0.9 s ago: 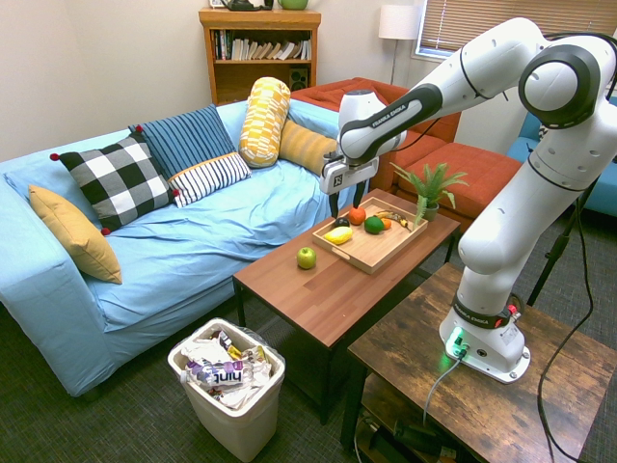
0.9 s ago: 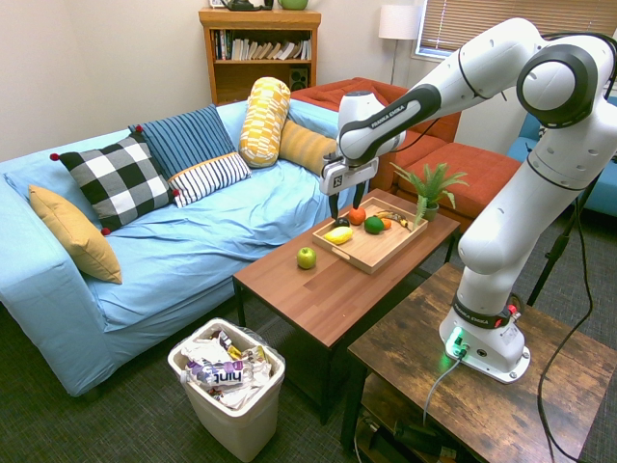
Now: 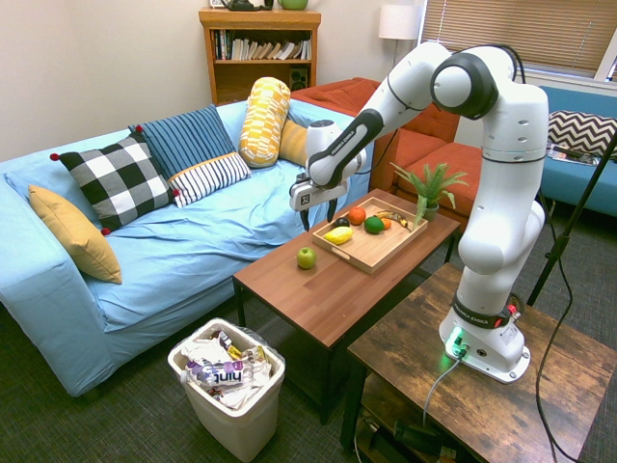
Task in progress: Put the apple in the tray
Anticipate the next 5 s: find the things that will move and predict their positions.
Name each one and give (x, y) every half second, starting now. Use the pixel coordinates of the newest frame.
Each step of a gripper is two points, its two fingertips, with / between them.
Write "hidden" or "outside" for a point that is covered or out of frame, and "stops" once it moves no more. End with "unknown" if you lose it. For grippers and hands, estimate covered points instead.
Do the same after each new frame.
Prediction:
green apple: (307, 258) (307, 258) (307, 258) (307, 258) (307, 258) (327, 233) (350, 204) (368, 205) (371, 217) (371, 228) (370, 232)
robot gripper: (308, 231)/(329, 222) (295, 243)/(316, 234) (295, 257)/(316, 246) (298, 266)/(319, 257) (300, 266)/(318, 258) (319, 241)/(337, 234) (341, 211)/(360, 205) (360, 212)/(377, 206) (363, 225)/(380, 218) (363, 237)/(381, 229) (363, 240)/(380, 232)

